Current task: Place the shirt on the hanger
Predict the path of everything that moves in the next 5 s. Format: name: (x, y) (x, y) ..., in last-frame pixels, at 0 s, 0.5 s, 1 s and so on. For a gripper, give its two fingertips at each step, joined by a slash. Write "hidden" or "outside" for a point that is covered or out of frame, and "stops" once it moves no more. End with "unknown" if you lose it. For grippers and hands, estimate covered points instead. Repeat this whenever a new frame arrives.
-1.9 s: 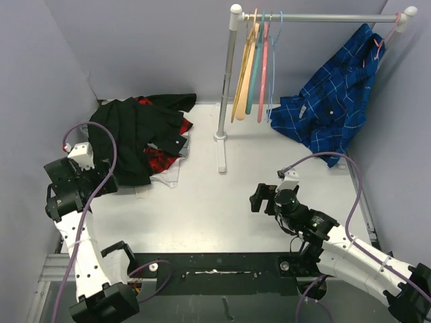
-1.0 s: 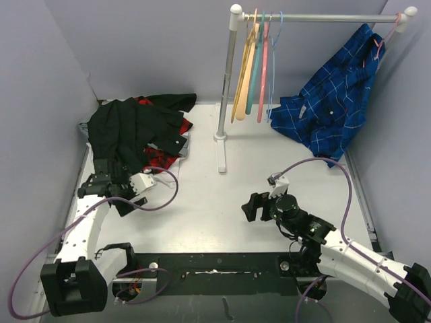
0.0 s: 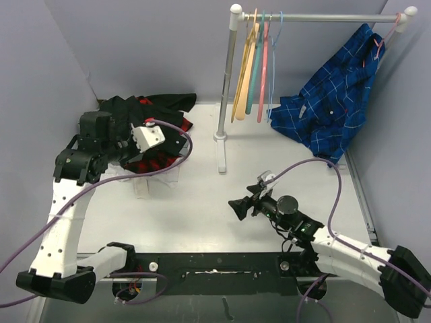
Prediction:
black button-up shirt: (132, 131) (135, 133) (136, 134) (140, 134) (148, 132) (160, 137) (192, 187) (199, 195) (198, 195) (199, 195) (204, 196)
robot's left gripper: (140, 145)/(140, 145) (145, 158)/(146, 159) (143, 158)/(143, 158) (143, 156)/(144, 157) (130, 123)/(130, 123) (131, 95)/(132, 96) (185, 160)/(185, 160) (204, 186)/(205, 189) (207, 195)/(207, 199) (206, 208)/(206, 208) (212, 255)/(210, 258)
robot's right gripper: (229, 201)/(247, 187) (181, 165)/(199, 148) (153, 164)/(170, 146) (152, 153)/(154, 152) (158, 117)/(160, 115) (166, 93)/(168, 92) (251, 178)/(253, 178) (259, 206)/(260, 205) (246, 206)/(247, 205) (255, 200)/(256, 199) (274, 202)/(275, 202)

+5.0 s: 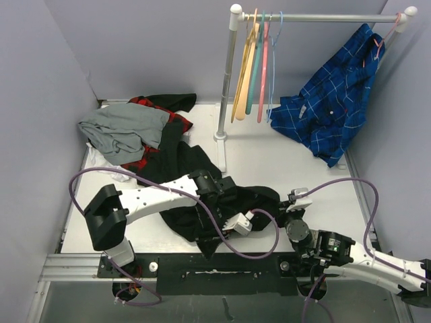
black button-up shirt: (205, 196) (205, 196) (205, 196) (205, 196) (206, 196) (207, 196) (207, 196) (207, 196) (211, 193) (214, 188) (216, 184)
robot's left gripper: (211, 256)/(210, 259) (206, 184)/(209, 201) (214, 190)/(217, 201) (218, 202)/(219, 204) (226, 221)/(226, 225) (201, 183)/(203, 199) (182, 186)/(180, 202) (184, 175)/(179, 189) (176, 172)/(176, 173) (157, 156)/(157, 156) (129, 128)/(129, 129)
robot's right gripper: (275, 202)/(276, 202) (282, 201)/(284, 201) (282, 201)/(284, 201) (283, 200)/(285, 200) (285, 200)/(287, 200) (286, 200)/(287, 200) (285, 201)/(287, 201) (285, 201)/(287, 201) (286, 200)/(288, 200) (295, 190)/(297, 190) (266, 149)/(268, 148)

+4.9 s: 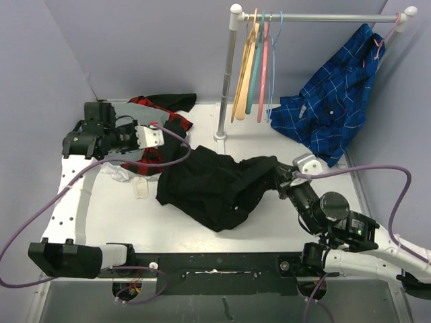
black button-up shirt: (214, 184) (220, 184) (226, 188) (228, 191) (223, 184) (216, 172) (203, 157) (194, 174) (190, 201) (189, 213) (192, 209)
robot's left gripper: (144, 137)/(144, 138) (155, 141)/(160, 164) (196, 151)/(196, 171) (221, 169)/(215, 190) (226, 187)/(226, 187) (189, 152)/(189, 153) (150, 120)/(151, 121) (129, 107)/(129, 108) (161, 179)/(161, 179) (170, 166)/(170, 166) (172, 141)/(185, 158)
robot's right gripper: (271, 162)/(273, 161) (271, 142)/(273, 141) (283, 165)/(284, 164) (279, 171)/(280, 169) (284, 170)/(286, 169) (279, 149)/(281, 147) (265, 93)/(267, 92) (248, 86)/(251, 85) (255, 195)/(257, 195) (256, 181)/(258, 181) (253, 175)/(254, 175)

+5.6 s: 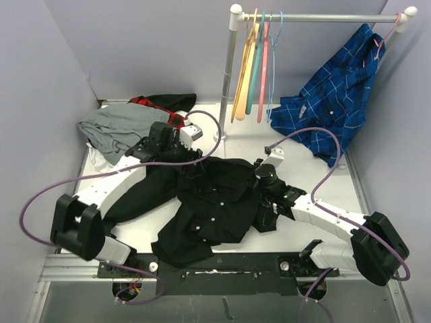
light blue wire hanger: (273, 67) (273, 67) (273, 67) (273, 67) (271, 67) (269, 66) (267, 65) (268, 64) (273, 63) (285, 53) (301, 75)
robot's left gripper: (191, 160)/(203, 171) (201, 167)/(207, 172) (205, 172)/(205, 172) (203, 170)/(203, 170) (202, 170)/(202, 170) (201, 172)/(202, 172) stops
robot's right gripper: (248, 172)/(250, 172) (249, 169)/(251, 169) (263, 129)/(291, 132) (278, 69)/(312, 71) (278, 76)/(305, 78) (269, 78)/(297, 80) (265, 77)/(290, 81) (261, 76)/(284, 80) (259, 81)/(269, 82) (271, 76)/(273, 76) (286, 92)/(288, 92)

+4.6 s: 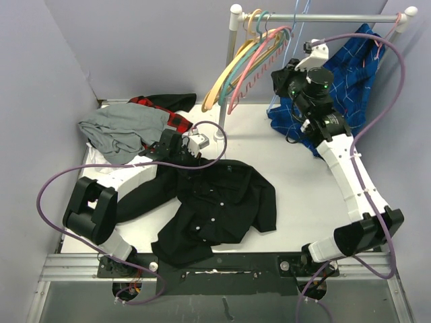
light blue wire hanger: (289, 48) (305, 83) (264, 178) (254, 187) (243, 190) (231, 192) (223, 186) (216, 181) stops
robot's left gripper: (200, 172)/(201, 172) (198, 171)/(199, 172) (198, 170)/(199, 170) (199, 161)/(199, 162) (201, 162)/(201, 163) (200, 165)/(200, 165) (199, 165)/(200, 166) (200, 167)/(200, 167) (202, 168)/(202, 169) (194, 159)/(204, 179) (180, 139)/(181, 163)
robot's right gripper: (275, 73)/(277, 73) (291, 108)/(292, 108) (265, 200)/(266, 200) (266, 229)/(266, 228) (258, 222)/(258, 221) (236, 208)/(237, 208) (227, 199)/(228, 199) (220, 193)/(220, 192) (214, 193)/(215, 193) stops

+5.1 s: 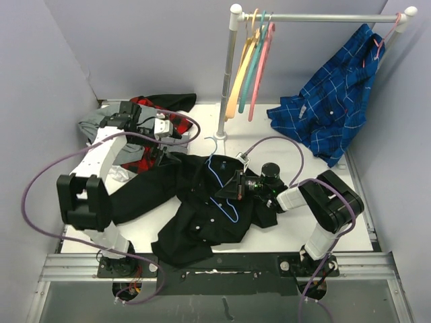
black button-up shirt: (192, 204) (191, 204) (191, 204) (191, 204) (189, 203) (188, 202) (187, 200) (186, 198) (185, 196) (185, 193) (185, 191)
light blue wire hanger: (213, 180) (211, 178) (209, 181) (208, 182) (207, 179) (206, 176) (206, 173) (206, 170) (206, 166) (206, 160) (206, 155)
robot's left gripper: (182, 138)/(181, 161) (196, 142)/(190, 161) (204, 160)/(195, 176) (203, 175)/(200, 180) (200, 170)/(197, 176) (201, 166)/(198, 172) (200, 164)/(198, 170) (198, 161)/(196, 167) (198, 153)/(196, 159) (197, 143)/(197, 148) (192, 143)/(194, 148)
robot's right gripper: (215, 195)/(215, 194) (214, 191)/(215, 190) (211, 194)/(212, 194) (211, 195)/(211, 194) (217, 187)/(230, 178) (234, 194)/(249, 190) (227, 190)/(239, 188) (240, 184)/(241, 184) (247, 183)/(248, 183) (245, 181)/(246, 181) (238, 171)/(240, 171)

